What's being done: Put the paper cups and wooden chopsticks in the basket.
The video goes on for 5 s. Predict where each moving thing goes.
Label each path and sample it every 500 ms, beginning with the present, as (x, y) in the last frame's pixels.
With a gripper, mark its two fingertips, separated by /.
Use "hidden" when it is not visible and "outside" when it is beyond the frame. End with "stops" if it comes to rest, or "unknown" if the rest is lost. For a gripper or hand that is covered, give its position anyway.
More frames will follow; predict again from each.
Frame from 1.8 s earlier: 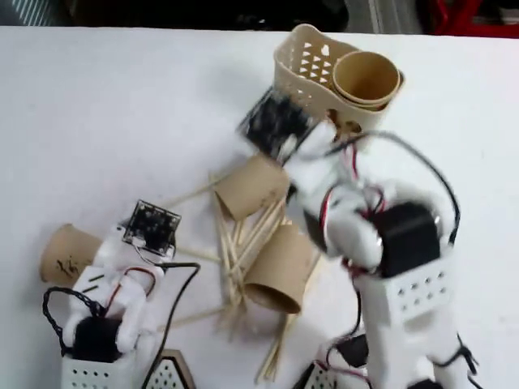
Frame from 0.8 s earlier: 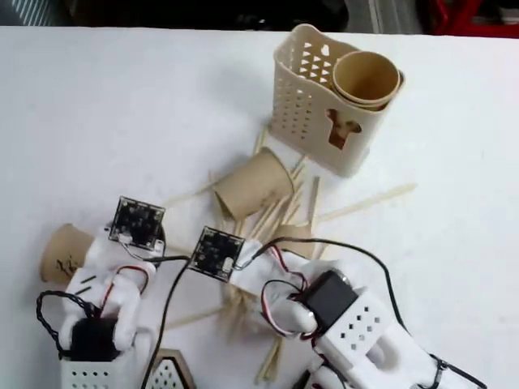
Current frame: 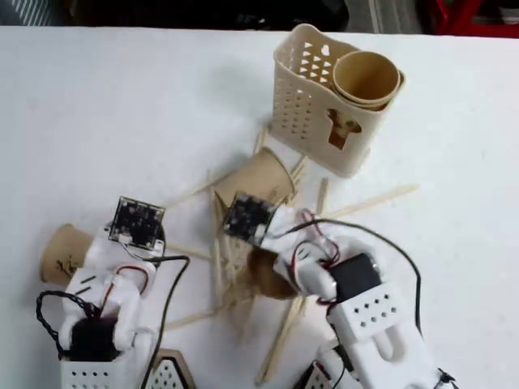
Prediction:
brown paper cup: (281, 258) (288, 216) (321, 148) (351, 63) (366, 42) (364, 59) (361, 78) stops
brown paper cup: (84, 261) (84, 261) (84, 261) (84, 261) (84, 261) (84, 261) (84, 261) (88, 260) (92, 259) (93, 239) (91, 191)
left gripper: (148, 224)/(158, 226) (142, 219)/(155, 221) (116, 190)/(139, 193) (69, 172)/(96, 175) (38, 182)/(73, 183) (23, 209)/(60, 207) (36, 241)/(72, 219) (51, 247)/(78, 224) (64, 247)/(82, 228) (77, 230)/(91, 219) (90, 188)/(109, 187)
right gripper: (278, 263)/(287, 254) (303, 219)/(313, 212) (341, 154)/(354, 148) (377, 59)/(391, 58) (387, 46)/(401, 46) (384, 59)/(400, 59) (388, 65)/(413, 64) (390, 66)/(417, 65) (390, 66)/(418, 65) (390, 69)/(418, 67) (388, 76)/(417, 73)

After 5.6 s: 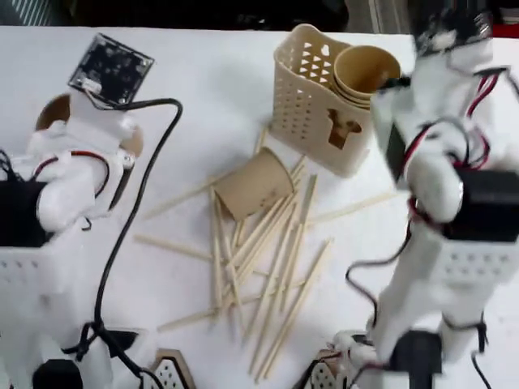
brown paper cup: (88, 133) (152, 75) (216, 36) (302, 33) (328, 36) (354, 39) (356, 51) (364, 66) stops
left gripper: (105, 138)/(130, 150) (150, 83)/(167, 89) (221, 50)/(238, 58) (307, 53)/(323, 65) (333, 57)/(348, 69) (360, 61)/(373, 74) (365, 65)/(378, 77) (349, 49)/(368, 66) (274, 57)/(295, 75) (185, 101)/(209, 113) (112, 161)/(139, 164)
right gripper: (386, 84)/(415, 79) (375, 174)/(397, 167) (374, 207)/(392, 204) (370, 211)/(388, 209) (370, 210)/(387, 210) (371, 209)/(387, 211) (371, 209)/(387, 211) (371, 209)/(387, 211) (370, 211)/(386, 212) (364, 210)/(380, 209) (352, 205)/(370, 202)

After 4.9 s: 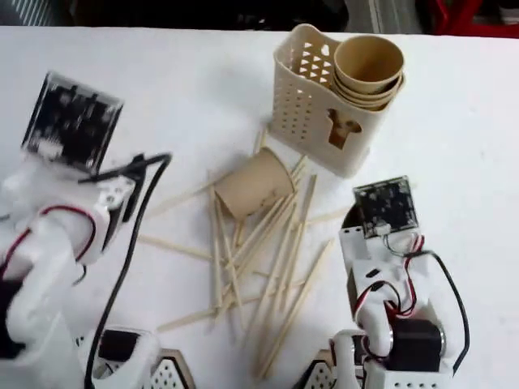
brown paper cup: (254, 184) (254, 184) (254, 184) (254, 184) (254, 184) (254, 184) (240, 184) (216, 184) (214, 189) (231, 190) (234, 194)
wooden chopstick: (230, 259) (230, 259) (230, 259) (230, 259) (230, 259) (230, 259) (225, 259) (218, 259) stops
left gripper: (112, 152)/(141, 156) (112, 197)/(132, 198) (119, 218)/(134, 220) (123, 229)/(137, 232) (124, 232)/(139, 234) stops
right gripper: (355, 206)/(373, 204) (340, 199)/(359, 193) (314, 203)/(336, 191) (292, 188)/(314, 177) (276, 172)/(297, 163) (259, 170)/(281, 160) (247, 174)/(267, 164) (237, 183)/(255, 173) (227, 181)/(245, 170) (220, 182)/(238, 171) (237, 170)/(257, 162)

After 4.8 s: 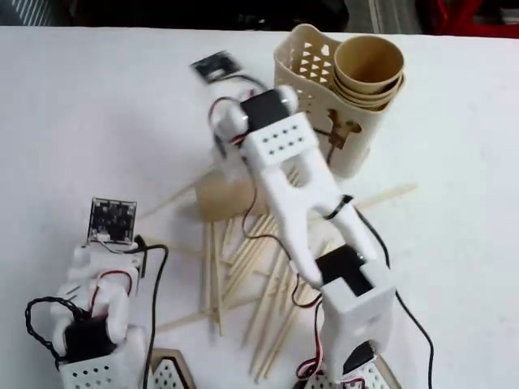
brown paper cup: (234, 194) (234, 194) (225, 203) (217, 211) (217, 211) (217, 211) (217, 211) (204, 212) (212, 210) (234, 201) (272, 168)
right gripper: (237, 170)/(255, 160) (238, 170)/(259, 164) (232, 176)/(252, 169) (226, 182)/(245, 174) (225, 180)/(242, 169) (264, 180)/(269, 160) (242, 197)/(245, 174) (224, 209)/(225, 194) (226, 202)/(227, 189) (242, 187)/(246, 176) (286, 151)/(293, 141)

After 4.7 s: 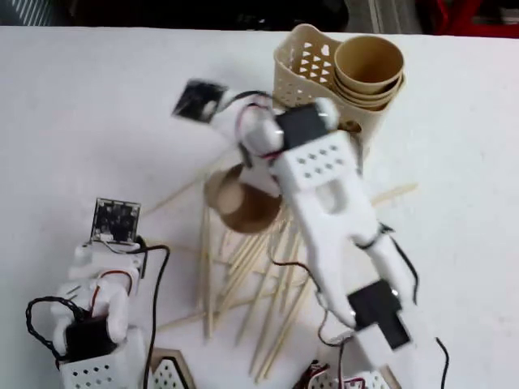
brown paper cup: (367, 70) (367, 70) (367, 70) (367, 70) (367, 70) (366, 73) (363, 86) (366, 82) stops
brown paper cup: (243, 198) (292, 148) (345, 59) (363, 44) (369, 47) (369, 55) (365, 81) (367, 78) stops
right gripper: (249, 182)/(253, 170) (311, 131)/(320, 122) (369, 51)/(382, 46) (384, 40)/(398, 38) (383, 49)/(400, 46) (373, 65)/(395, 59) (369, 90)/(389, 87) (359, 83)/(380, 78) (293, 91)/(316, 80) (268, 169)/(291, 157) (260, 204)/(289, 197)

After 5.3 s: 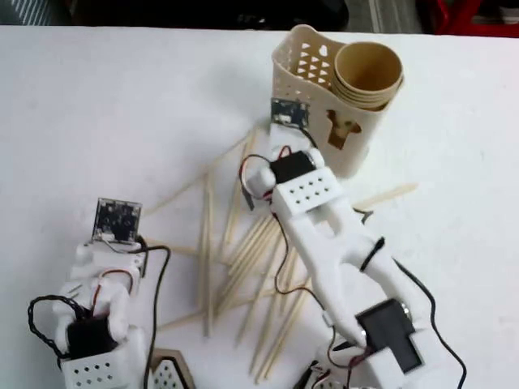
wooden chopstick: (267, 211) (267, 211) (265, 216) (263, 216) (252, 192) (251, 147) (268, 68) (300, 45) (300, 63) hidden (294, 77)
wooden chopstick: (265, 226) (265, 226) (264, 228) (261, 233) (256, 227) (251, 221) (250, 215) stops
wooden chopstick: (253, 258) (253, 258) (249, 259) (265, 271) (267, 274) (269, 275) stops
right gripper: (256, 214)/(287, 211) (247, 211)/(280, 217) (259, 211)/(277, 217) (262, 207)/(272, 210) (251, 179)/(261, 181) (250, 134)/(261, 134) (266, 62)/(277, 63) (303, 15)/(314, 16) (307, 21)/(324, 13) (266, 109)/(290, 104) (236, 174)/(261, 169)

